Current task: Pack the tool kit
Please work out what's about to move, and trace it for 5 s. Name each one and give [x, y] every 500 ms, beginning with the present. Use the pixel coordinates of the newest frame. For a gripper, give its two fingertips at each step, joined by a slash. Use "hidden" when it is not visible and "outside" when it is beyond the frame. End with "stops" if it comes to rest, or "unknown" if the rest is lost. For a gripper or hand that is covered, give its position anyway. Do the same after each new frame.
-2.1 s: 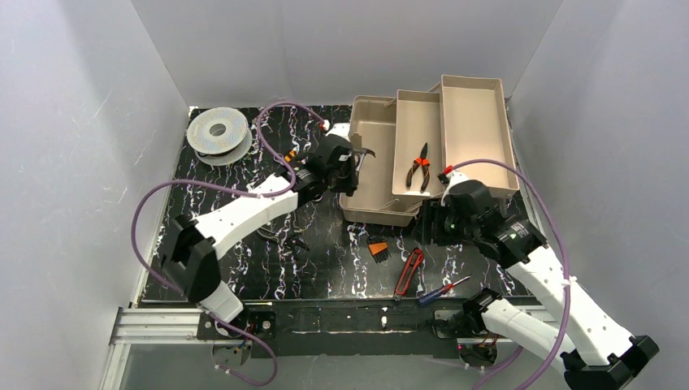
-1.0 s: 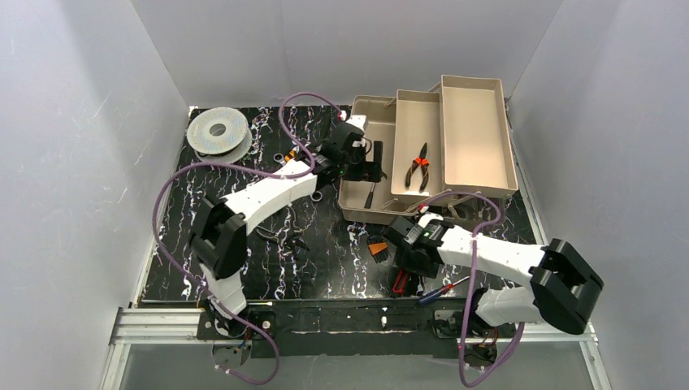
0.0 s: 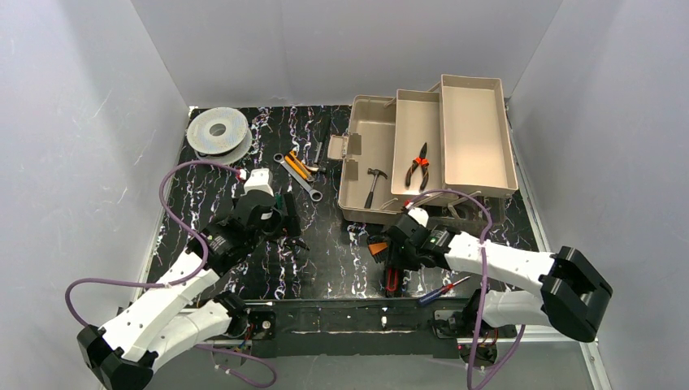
red utility knife: [392, 274] [385, 251] [385, 226] [393, 175] [384, 161] [372, 161] [371, 179] stops
robot's left gripper: [266, 220]/[298, 219] [262, 227]/[294, 224] [259, 228]/[291, 223] [261, 232]/[292, 227] [260, 232]/[292, 226] [261, 232]/[292, 225] [256, 236]/[285, 224] [250, 243]/[271, 227] [237, 229]/[253, 209] [233, 231]/[241, 216] [230, 222]/[231, 218]
robot's right gripper: [387, 262]/[399, 264] [379, 248]/[390, 247] [372, 223]/[384, 218] [390, 168]/[402, 166] [374, 155]/[386, 153] [367, 154]/[380, 154] [364, 149]/[381, 149] [353, 182]/[367, 178] [357, 184]/[371, 180] [367, 182]/[381, 177] [372, 185]/[385, 180]

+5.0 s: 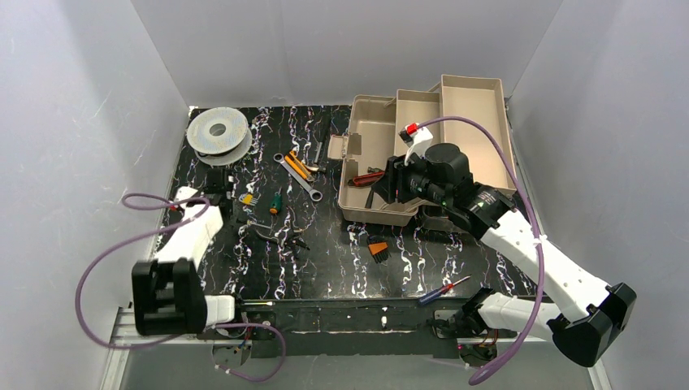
black and yellow screwdriver: [229, 196] [277, 148] [351, 153] [366, 187] [387, 201] [396, 208] stops
blue and red screwdriver: [442, 290] [442, 290] [442, 290] [442, 290] [442, 290] [442, 290] [442, 289] [438, 283] [453, 234] [458, 172] [395, 137]
robot's left gripper: [229, 221]/[231, 217] [282, 147]/[286, 144] [357, 146]/[360, 145] [365, 162]/[377, 164] [354, 161]/[380, 166] [321, 180]/[348, 185] [306, 200]/[335, 203] [299, 202]/[328, 206] [297, 202]/[327, 205] [298, 203]/[328, 207] [288, 205]/[319, 205]
robot's right gripper: [372, 185]/[386, 180] [379, 182]/[392, 178] [390, 182]/[403, 177] [391, 196]/[412, 191] [404, 240]/[430, 242] [428, 264]/[454, 280] [428, 280]/[447, 297] [431, 282]/[436, 287] [446, 241]/[450, 247] [443, 166]/[450, 169] [385, 132]/[393, 130]

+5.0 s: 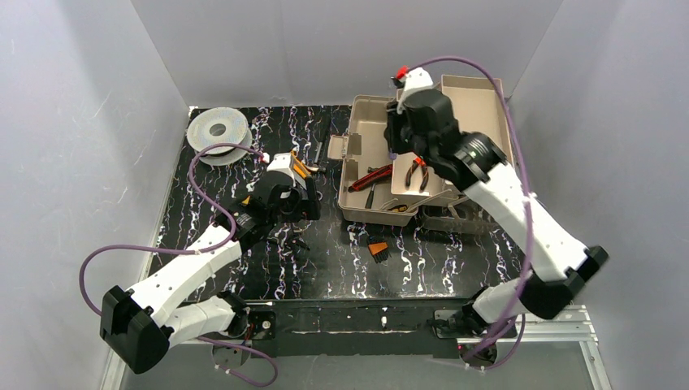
blue and red screwdriver: [395, 137] [370, 140] [362, 161] stops
short green screwdriver: hidden hidden [277, 201] [277, 201] [277, 201] [278, 200] [305, 164] [353, 147] [363, 147] [373, 148] [378, 143]
robot's left gripper: [289, 205]/[319, 205] [272, 206]/[302, 197] [261, 205]/[290, 194] [263, 206]/[288, 201] [269, 206]/[279, 203] [272, 203]/[279, 200] [309, 158]/[316, 156] [353, 142]/[360, 141] [366, 150]/[373, 149] [341, 149]/[366, 147] [278, 152]/[306, 142]
robot's right gripper: [387, 132]/[395, 130] [367, 135]/[374, 135] [357, 138]/[375, 139] [362, 161]/[376, 159] [380, 177]/[393, 174] [399, 184]/[413, 181] [401, 187]/[415, 184] [406, 188]/[420, 185] [407, 189]/[421, 186] [406, 190]/[420, 187] [401, 192]/[415, 189]

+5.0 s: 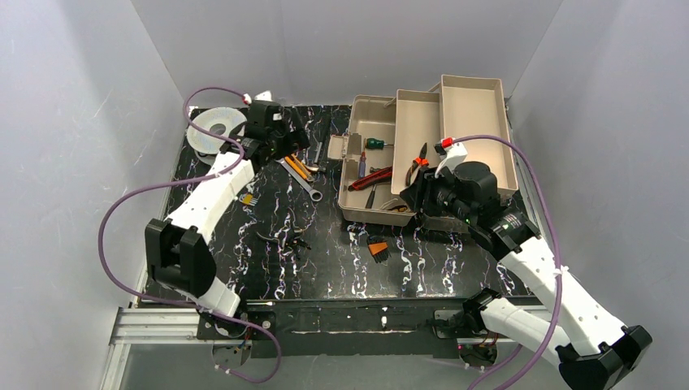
yellow utility knife: [298, 166] [298, 166] [298, 166] [297, 167] [295, 169] [281, 181] [281, 183] [287, 168] [313, 155] [354, 142] [404, 128]
silver wrench: [298, 178] [298, 178] [298, 178] [298, 178] [297, 179] [287, 192] stops
robot's left gripper: [279, 151]/[307, 141] [275, 169]/[301, 158] [281, 160]/[306, 151] [279, 164]/[303, 158] [276, 170]/[294, 166] [272, 183]/[282, 181] [277, 182]/[283, 180] [279, 163]/[286, 161] [306, 147]/[313, 145] [355, 133]/[360, 132] [405, 126]/[410, 124]
robot's right gripper: [401, 192]/[415, 189] [400, 192]/[414, 190] [400, 192]/[414, 190] [401, 192]/[415, 189] [401, 192]/[415, 190] [403, 191]/[417, 189] [403, 193]/[417, 190] [403, 193]/[417, 190] [402, 193]/[416, 191] [413, 188]/[429, 186] [452, 180]/[469, 183]

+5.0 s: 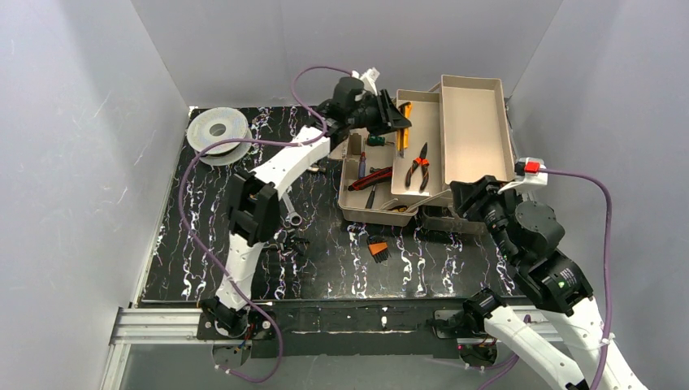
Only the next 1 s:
yellow utility knife: [404, 128] [418, 149] [418, 149]
robot's left gripper: [404, 124]/[409, 123] [387, 135]/[411, 132] [306, 125]/[336, 126]
robot's right gripper: [452, 181]/[468, 183] [446, 180]/[463, 183] [429, 187]/[444, 187]

